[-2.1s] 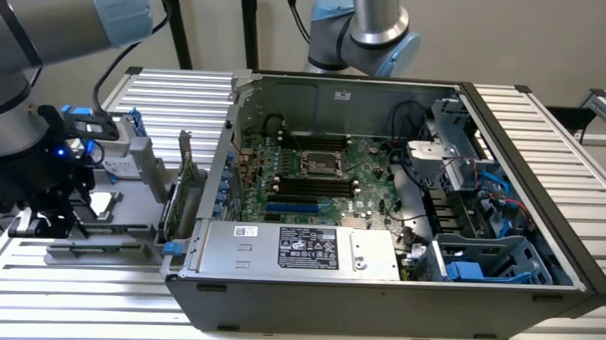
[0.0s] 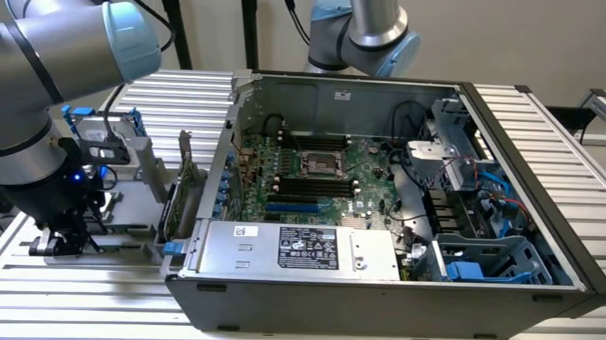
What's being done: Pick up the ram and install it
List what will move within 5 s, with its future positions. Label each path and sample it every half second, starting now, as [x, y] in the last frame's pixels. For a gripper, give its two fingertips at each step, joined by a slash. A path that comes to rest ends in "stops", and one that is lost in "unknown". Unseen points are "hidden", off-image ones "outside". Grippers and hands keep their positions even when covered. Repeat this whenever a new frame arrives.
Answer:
gripper: [98, 234]/[91, 250] [101, 237]/[94, 254] [104, 240]/[97, 256] [105, 240]/[98, 256] [105, 241]/[98, 257] [104, 244]/[99, 255] [102, 246]/[100, 253] stops

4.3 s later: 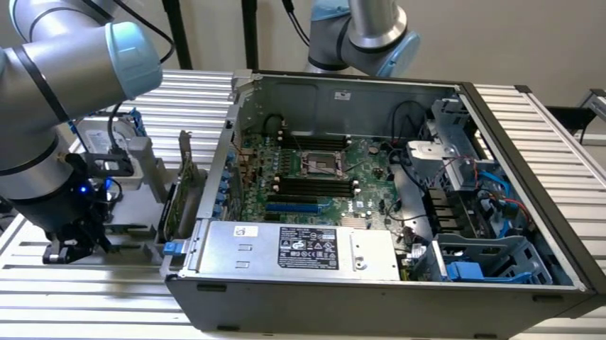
green RAM stick: [98, 249] [95, 245] [93, 240] [90, 233] [87, 225] [84, 218] [82, 211] [87, 201] [92, 191] [97, 181] [106, 171]
gripper: [101, 248]/[100, 250] [100, 247]/[99, 249] [97, 243]/[96, 245] [92, 235]/[91, 237] [88, 227]/[87, 229] [86, 217]/[85, 219] [88, 208]/[87, 210] [92, 198]/[91, 200] [97, 188]/[96, 190] [104, 178]/[103, 180] [114, 167]/[113, 170]

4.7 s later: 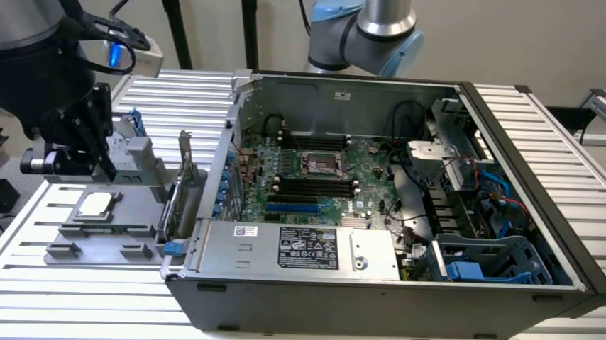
green RAM stick: [99, 177] [111, 167] [122, 158] [143, 153] [163, 148] [184, 146] [204, 146] [224, 146] [243, 146] [259, 143] [270, 137]
gripper: [108, 174]/[107, 176] [119, 163]/[118, 165] [135, 154]/[134, 156] [154, 147]/[153, 150] [174, 143]/[174, 146] [195, 142]/[194, 145] [215, 143]/[215, 145] [235, 143]/[234, 145] [254, 143]/[254, 145] [271, 142]/[271, 144] [282, 137]/[282, 139]

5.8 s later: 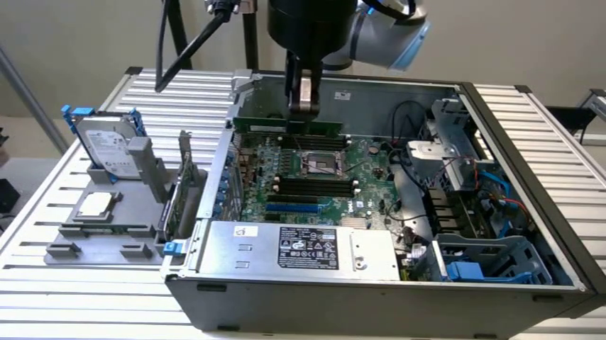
green RAM stick: [288, 127] [299, 123] [310, 122] [319, 122] [325, 122] stops
gripper: [295, 124]/[295, 126] [306, 120]/[306, 121] [319, 119]/[319, 121] [327, 120]/[327, 122] [332, 120]/[332, 122] stops

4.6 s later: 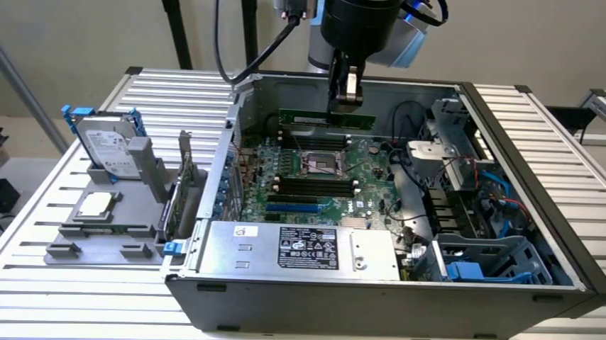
green RAM stick: [327, 119] [327, 119] [324, 121] [321, 123] [318, 125] [318, 129] [318, 134] [317, 138] [317, 142] [318, 145] [319, 150]
gripper: [333, 117]/[333, 119] [333, 118]/[333, 119] [331, 120]/[331, 122] [327, 120]/[327, 121] [324, 122]/[324, 124] [322, 127]/[322, 128] [321, 131]/[321, 133] [321, 136]/[321, 138] [322, 141]/[322, 142] [323, 145]/[323, 146] [324, 149]/[324, 150]

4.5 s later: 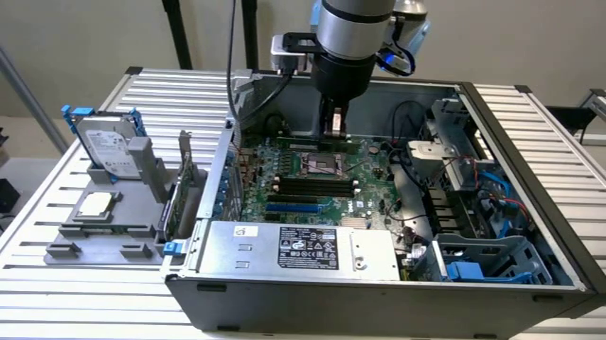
green RAM stick: [318, 145] [319, 150] [319, 156] [319, 161] [318, 167] [317, 171] [317, 174] [317, 178] stops
gripper: [323, 145]/[323, 146] [324, 149]/[324, 150] [324, 154]/[324, 155] [323, 160]/[323, 161] [323, 164]/[323, 166] [322, 168]/[322, 170] [322, 172]/[322, 173] [321, 175]/[322, 177] [322, 178]/[322, 180] stops

